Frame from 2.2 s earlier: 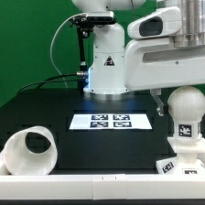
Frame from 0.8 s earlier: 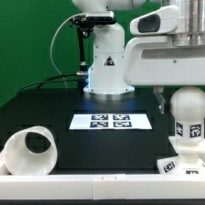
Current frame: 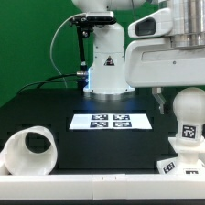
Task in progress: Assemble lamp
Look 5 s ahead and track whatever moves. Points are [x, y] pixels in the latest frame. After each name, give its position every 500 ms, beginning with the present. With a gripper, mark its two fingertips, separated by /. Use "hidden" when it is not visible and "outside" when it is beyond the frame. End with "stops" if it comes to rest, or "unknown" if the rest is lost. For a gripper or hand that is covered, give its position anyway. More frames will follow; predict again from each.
white lamp bulb: [191, 115] [191, 115] [191, 116] [192, 116] [191, 116] [188, 115] [188, 115] [187, 115] [179, 115] stops
white lamp base: [187, 162] [187, 162] [187, 162] [188, 162] [188, 161] [187, 160] [185, 160] [184, 160] [178, 161] [176, 161] [176, 161]
gripper: [171, 113]/outside [175, 116]/outside [182, 122]/[202, 113] [183, 121]/[201, 114] [177, 119]/outside [167, 117]/outside [172, 118]/outside [178, 110]/outside [191, 107]/[200, 102] [194, 111]/[203, 104] [177, 117]/[187, 110]

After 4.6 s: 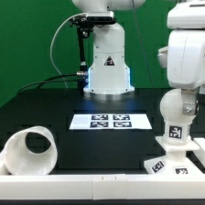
white lamp bulb: [178, 115] [178, 116] [178, 116] [181, 116] [187, 116] [188, 116] [189, 117] [193, 117] [192, 117] [191, 117] [190, 116]
white lamp base: [176, 161] [176, 161] [176, 161] [178, 161] [185, 161] [187, 162] stops
gripper: [193, 112]/[203, 105] [175, 118]/[185, 111] [175, 117]/[185, 112] [172, 117]/[200, 113] [171, 118]/outside [171, 120]/outside [172, 119]/outside [177, 114]/outside [182, 117]/outside [185, 120]/[195, 114] [185, 120]/[201, 116]

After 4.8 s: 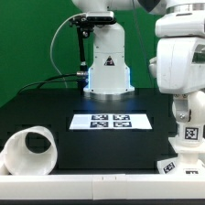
white lamp bulb: [191, 117] [189, 116] [187, 116] [189, 116] stops
gripper: [185, 120]/[195, 115] [179, 119]/outside [167, 118]/outside [176, 119]/outside [176, 119]/outside [172, 112]/outside [161, 92]/outside [150, 93]/[195, 90] [101, 94]/[147, 91] [95, 100]/[138, 96] [57, 122]/[101, 117]

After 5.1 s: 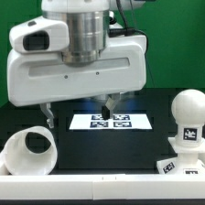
white lamp shade: [31, 153] [31, 153] [31, 153] [31, 153] [34, 152] [40, 150] [47, 147] [57, 143] [66, 136] [69, 127] [71, 116]
gripper: [59, 125]/[102, 118] [54, 135]/[96, 126] [39, 152]/[82, 142] [45, 152]/[86, 145] [42, 154]/[82, 149] [51, 153]/[71, 150] [65, 149]/[68, 149] [87, 136]/[89, 136] [86, 137]/[88, 137] [91, 115]/[93, 114] [90, 116]/[92, 116]

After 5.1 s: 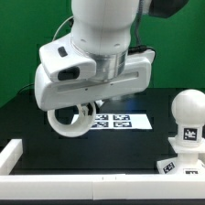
white lamp shade: [71, 114] [77, 114] [83, 114] [94, 119] [105, 123] [116, 128] [110, 129] [104, 131] [102, 131] [101, 134] [101, 136]
gripper: [90, 113]/[92, 112] [94, 111]/[96, 110] [100, 113]/[102, 112] [111, 120]/[112, 120] [124, 122]/[124, 122] [132, 126]/[132, 126] [111, 127]/[111, 127] [94, 132]/[93, 133] [105, 136]/[104, 136] [106, 135]/[98, 136] [112, 135]/[90, 137]

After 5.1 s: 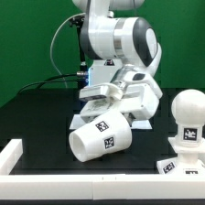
gripper: [117, 134]/[93, 135] [141, 113]/[117, 116] [127, 82]/[102, 87] [95, 80]/[73, 86] [96, 80]/[74, 87] [90, 76]/[85, 82] [89, 81]/[94, 78] [71, 92]/[96, 86] [60, 93]/[93, 84] [41, 87]/[78, 85] [39, 85]/[75, 87]

